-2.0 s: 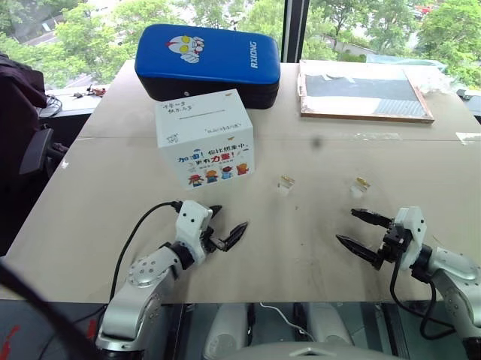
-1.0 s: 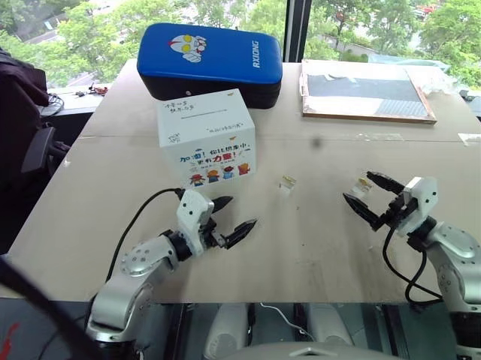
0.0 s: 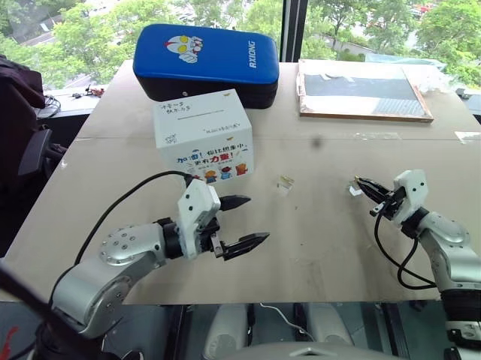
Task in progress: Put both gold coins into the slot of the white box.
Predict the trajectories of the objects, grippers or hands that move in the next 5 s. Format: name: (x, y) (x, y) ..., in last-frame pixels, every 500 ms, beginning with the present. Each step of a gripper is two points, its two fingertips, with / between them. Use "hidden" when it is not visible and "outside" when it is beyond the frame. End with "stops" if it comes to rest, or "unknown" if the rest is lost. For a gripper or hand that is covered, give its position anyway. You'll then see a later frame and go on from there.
gold coin: (359, 181) (357, 179) (340, 186) (340, 186) (340, 186) (340, 186) (340, 186) (338, 186) (340, 180) (337, 178) (337, 178)
clear plastic coin stand: (356, 188) (355, 190) (355, 190) (357, 189) (358, 188) (361, 185) (362, 182) (362, 180) (360, 178) (357, 177) hidden
left gripper: (251, 199)/(270, 234) (256, 182)/(277, 214) (259, 178)/(281, 206) (254, 183)/(277, 211) (253, 184)/(275, 212) (252, 185)/(274, 212) (251, 184)/(274, 211) (252, 190)/(272, 223) (256, 186)/(274, 220) stops
right gripper: (358, 178)/(356, 182) (356, 174)/(352, 175) (361, 171)/(354, 175) (344, 180)/(330, 192) (347, 181)/(331, 194) (350, 174)/(333, 188) (350, 178)/(334, 192) (343, 179)/(328, 191) (342, 184)/(339, 187) (344, 177)/(332, 187) (340, 175)/(331, 184)

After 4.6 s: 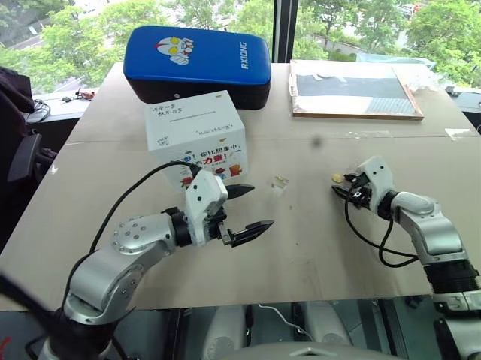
gold coin: (337, 178) (337, 178) (332, 179) (308, 185) (283, 178) (276, 179) (271, 181) (265, 172) (257, 158) (200, 95) (181, 100)
clear plastic coin stand: (354, 173) hidden hidden hidden (364, 177) (365, 177) (365, 177) hidden hidden (364, 178) (366, 178)
left gripper: (255, 187)/(274, 221) (255, 187)/(275, 221) (256, 185)/(276, 217) (257, 174)/(279, 200) (256, 173)/(274, 178) (266, 175)/(276, 179) (268, 177)/(275, 180) (264, 170)/(267, 172) (256, 156)/(259, 158) (198, 92)/(202, 96) (179, 96)/(183, 101)
right gripper: (344, 175)/(331, 187) (339, 175)/(331, 184) (331, 177)/(326, 183) (306, 180)/(302, 189) (281, 171)/(278, 184) (273, 171)/(274, 186) (269, 173)/(270, 187) (282, 162)/(277, 183) (306, 143)/(292, 175) (310, 115)/(296, 140) (307, 116)/(293, 143)

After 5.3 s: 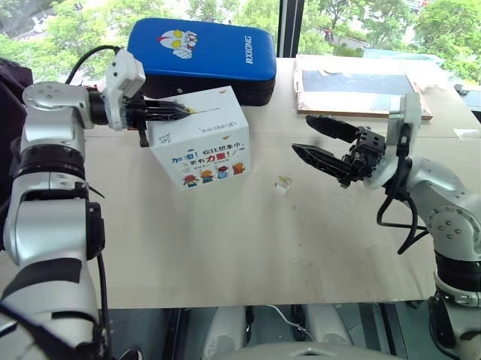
gold coin: (284, 178) (284, 178) (283, 178) (282, 178) (277, 161) (262, 148) (265, 157) (285, 201) (291, 215) stops
left gripper: (186, 107)/(191, 113) (189, 83)/(198, 101) (212, 143)/(222, 161) (230, 193)/(240, 212) (240, 173)/(253, 189) (250, 137)/(260, 142) (258, 130)/(261, 130) (253, 110)/(256, 111) (234, 96)/(237, 101) (236, 139)/(240, 157) (239, 183)/(244, 214)
right gripper: (306, 118)/(292, 146) (299, 142)/(284, 169) (291, 156)/(278, 178) (281, 172)/(274, 182) (277, 157)/(272, 160) (263, 146)/(259, 150) (263, 147)/(259, 152) (267, 160)/(261, 171) (280, 160)/(273, 174) (283, 181)/(279, 190) (287, 202)/(285, 206)

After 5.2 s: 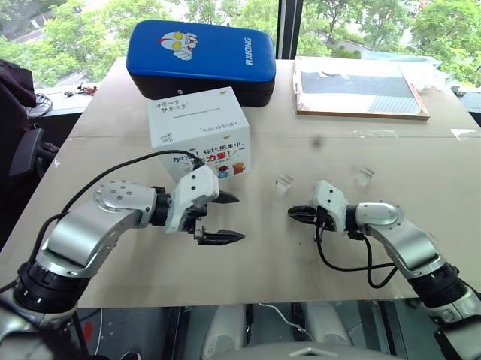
gold coin: (292, 212) (292, 210) (289, 203) (290, 194) (290, 195) (290, 195) (290, 196) (289, 196) (289, 196) (288, 196) (284, 192)
left gripper: (240, 200)/(245, 236) (244, 203)/(249, 240) (245, 204)/(251, 240) (243, 200)/(250, 236) (239, 193)/(247, 228) (238, 191)/(245, 226) (238, 189)/(245, 225) (238, 188)/(246, 224) (239, 188)/(246, 224) (239, 189)/(246, 224) (240, 184)/(249, 217)
right gripper: (289, 210)/(288, 213) (290, 209)/(287, 218) (291, 203)/(284, 223) (291, 189)/(283, 209) (291, 184)/(284, 200) (288, 193)/(286, 197) (289, 187)/(285, 198) (291, 178)/(285, 200) (291, 183)/(286, 201) (289, 187)/(286, 200) (284, 186)/(282, 197)

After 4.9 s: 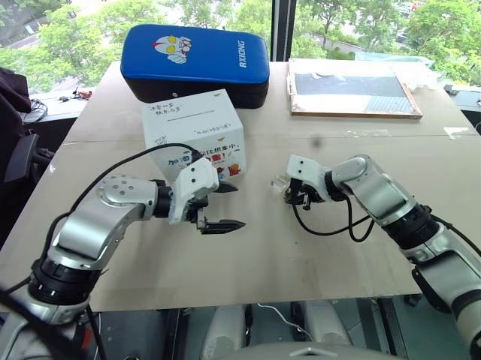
gold coin: (288, 196) (269, 178) (264, 167) (263, 165) (262, 162) (260, 160) (258, 159) (249, 140) (227, 94) (185, 112) (186, 111)
left gripper: (238, 189)/(246, 224) (245, 166)/(261, 190) (256, 156)/(268, 165) (257, 155)/(268, 161) (257, 156)/(268, 162) (255, 156)/(266, 162) (256, 155)/(264, 159) (249, 137)/(253, 140) (225, 89)/(229, 94) (183, 108)/(187, 112) (184, 108)/(188, 113)
right gripper: (288, 190)/(286, 200) (267, 172)/(265, 184) (262, 160)/(262, 175) (260, 157)/(260, 173) (260, 154)/(262, 171) (259, 152)/(262, 168) (257, 151)/(258, 167) (271, 148)/(266, 169) (304, 141)/(289, 175) (306, 130)/(289, 163) (303, 130)/(285, 163)

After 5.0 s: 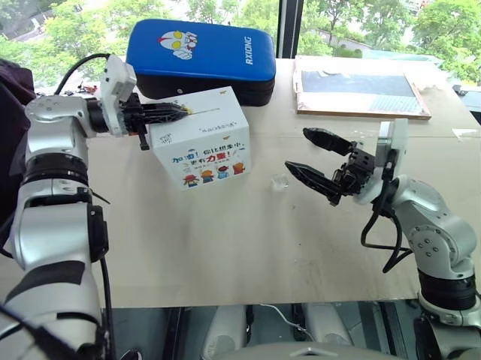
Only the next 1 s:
left gripper: (184, 108)/(188, 113) (182, 91)/(195, 113) (222, 142)/(238, 171)
right gripper: (303, 130)/(285, 163) (303, 134)/(285, 167) (333, 167)/(316, 198)

